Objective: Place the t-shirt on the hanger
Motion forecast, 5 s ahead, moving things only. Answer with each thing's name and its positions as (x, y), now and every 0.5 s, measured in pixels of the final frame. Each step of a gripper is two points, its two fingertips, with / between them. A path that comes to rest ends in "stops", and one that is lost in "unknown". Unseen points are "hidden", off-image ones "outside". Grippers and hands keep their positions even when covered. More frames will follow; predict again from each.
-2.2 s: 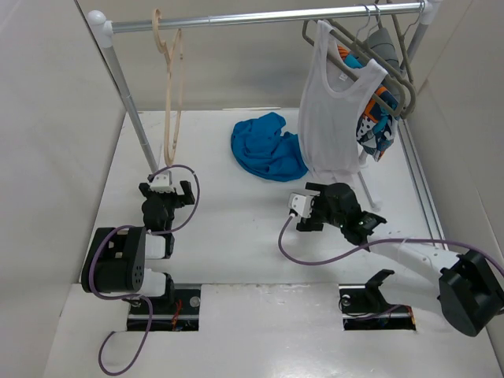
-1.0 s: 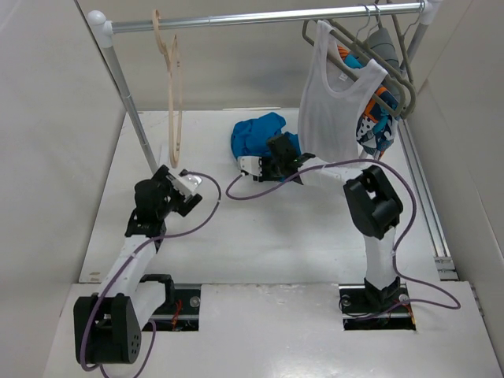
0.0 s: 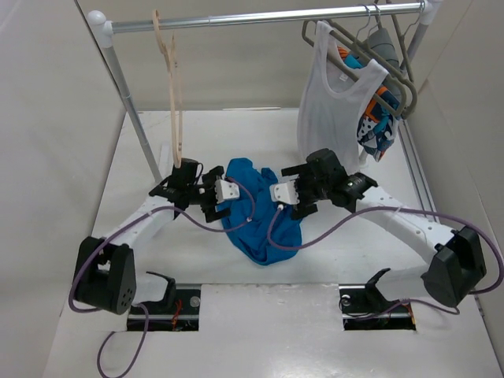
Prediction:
blue t-shirt: (260, 214) (261, 214) (262, 204) (263, 192) (261, 195) stops
beige hanger: (174, 87) (174, 86) (174, 86) (173, 87) (173, 85) (172, 83) (170, 82) (171, 82) (171, 83) (176, 61) (181, 61)
robot's left gripper: (224, 184)/(229, 212) (235, 209)/(235, 212) (221, 187)/(222, 188) (219, 182)/(220, 183) (211, 190)/(223, 203) (208, 188)/(220, 217) (205, 189)/(218, 223) (176, 166)/(200, 190) (132, 85)/(171, 102) (160, 118)/(176, 123) (164, 118)/(166, 119)
robot's right gripper: (293, 205)/(288, 177) (280, 221)/(274, 207) (290, 184)/(290, 184) (293, 150)/(293, 150) (280, 158)/(280, 130) (279, 128)/(283, 94) (286, 116)/(303, 82) (265, 136)/(275, 102) (254, 148)/(262, 113) stops

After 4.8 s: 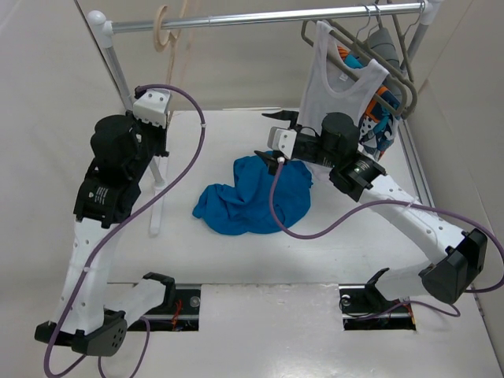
beige hanger: (172, 54) (197, 74) (199, 90) (202, 103) (208, 109) (194, 110) (205, 132) (237, 114) (286, 162) (306, 175) (317, 190)
robot's left gripper: (163, 122)/(165, 122) (169, 145)/(171, 146) (171, 169)/(173, 170) (179, 171)/(180, 171) (182, 174)/(184, 175) (184, 179)/(185, 180) (186, 176)/(209, 194) (200, 179)/(213, 191) (232, 198)/(239, 210) (233, 205)/(238, 215) (235, 193)/(236, 194)
robot's right gripper: (254, 150)/(261, 115) (248, 154)/(255, 120) (223, 153)/(232, 123) (195, 134)/(211, 116) (188, 135)/(205, 125) (188, 142)/(198, 138) (207, 156)/(208, 155) (255, 132)/(256, 131) (309, 181)/(309, 180) (325, 183)/(326, 182) (332, 201)/(332, 200)

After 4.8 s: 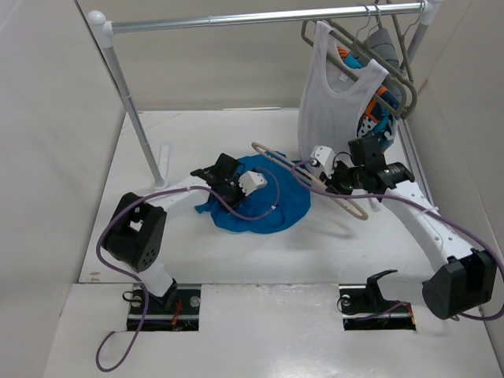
blue t-shirt: (261, 196) (258, 188) (258, 188) (258, 189) (257, 190) (256, 191) (254, 191) (251, 192) (245, 194) stops
beige hanger: (312, 180) (324, 203) (301, 209) (293, 207) (284, 205) (277, 203) (275, 203) (266, 197) (254, 182) (247, 172) (246, 171)
robot's left gripper: (236, 207)/(236, 208) (233, 181)/(234, 182) (234, 183)/(235, 184) (239, 188)/(240, 189) (261, 185)/(261, 186) (237, 192)/(239, 208) (234, 174)/(237, 206) (236, 197)/(236, 199) (221, 205)/(222, 207) (222, 197)/(223, 199) (223, 200)/(224, 201)
robot's right gripper: (326, 189)/(327, 188) (339, 211)/(340, 210) (317, 215)/(318, 214) (312, 215)/(313, 214) (294, 212)/(294, 211) (291, 204)/(291, 203) (287, 203)/(287, 202) (286, 194)/(286, 193) (296, 179)/(308, 153) (286, 198)/(291, 186) (260, 208)/(269, 193)

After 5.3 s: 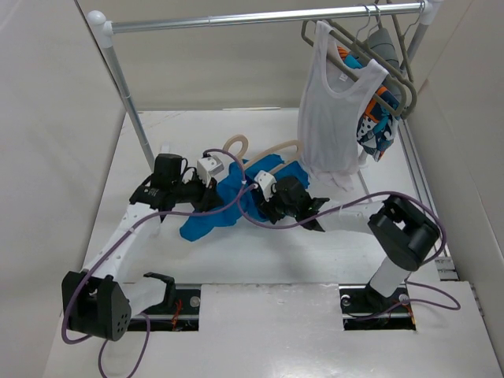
blue t-shirt: (243, 195) (242, 198) (241, 200) (240, 203) (247, 204) (254, 199) (274, 192) (281, 190) (280, 186) (283, 184) (293, 176)
beige hanger: (246, 172) (248, 177) (251, 184) (254, 191) (262, 193) (277, 181) (297, 174) (300, 172) (304, 170) (313, 164) (316, 143)
robot's left gripper: (223, 200)/(224, 202) (217, 207)/(218, 209) (211, 219)/(211, 221) (221, 207)/(222, 209) (228, 209)/(229, 210) (224, 202)/(225, 205) (204, 186)/(205, 190) (215, 183)/(219, 208) (213, 187)/(213, 187) (191, 174)/(191, 174) (193, 169)/(205, 186)
robot's right gripper: (262, 212)/(271, 200) (299, 196)/(299, 196) (326, 197)/(326, 197) (293, 185)/(296, 178) (288, 189)/(288, 167) (273, 188)/(273, 187) (309, 178)/(309, 176) (306, 177)/(307, 175) (307, 176)/(307, 175) (322, 171)/(322, 169) (324, 152)/(324, 151)

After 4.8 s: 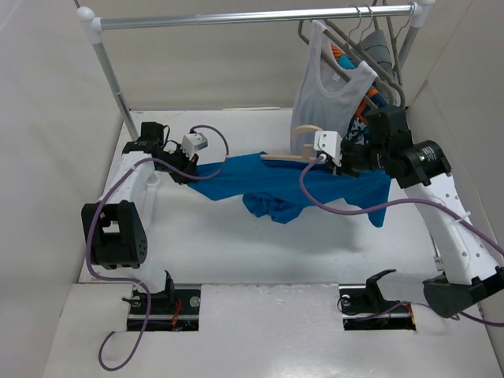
blue t-shirt: (291, 186) (296, 163) (289, 154) (262, 156) (235, 157) (207, 150) (201, 149) (203, 151) (207, 156) (210, 166) (205, 166)
beige hanger: (317, 159) (315, 123) (301, 109) (264, 119) (228, 129) (206, 123) (203, 121) (205, 123) (208, 125) (204, 128) (193, 121)
robot's left gripper: (198, 178)/(198, 179) (191, 154)/(203, 178) (170, 124)/(187, 153) (185, 135)/(204, 162) (184, 150)/(206, 175) (194, 157)/(215, 179) (183, 156)/(205, 173) (193, 171)/(195, 173) (197, 168)/(200, 169) (192, 168)/(194, 168) (179, 153)/(181, 154)
robot's right gripper: (324, 165)/(324, 164) (326, 119)/(327, 117) (307, 124)/(308, 123) (272, 123)/(274, 122) (220, 139)/(221, 139) (191, 132)/(191, 133) (190, 135)/(191, 136) (193, 140)/(194, 140) (193, 143)/(204, 139) (223, 136)/(237, 120) (238, 145)/(251, 124)

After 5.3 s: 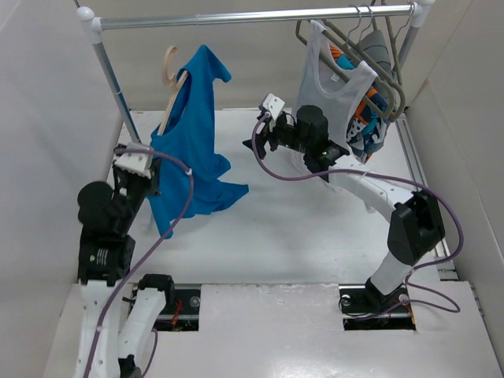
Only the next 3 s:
blue t-shirt: (191, 150) (184, 141) (177, 135) (173, 130) (177, 131) stops
beige hanger: (175, 102) (164, 89) (158, 79) (152, 71) stops
robot's left gripper: (159, 153)/(162, 153) (136, 134)/(139, 135) (146, 124)/(154, 125) (135, 171)/(174, 188) (170, 209)/(187, 234) (172, 213)/(190, 236) (172, 211)/(191, 233)
robot's right gripper: (243, 141)/(256, 119) (241, 147)/(254, 124) (242, 145)/(255, 122) (253, 161)/(265, 137) (294, 183)/(308, 161) (320, 205)/(336, 183) (324, 205)/(340, 183)

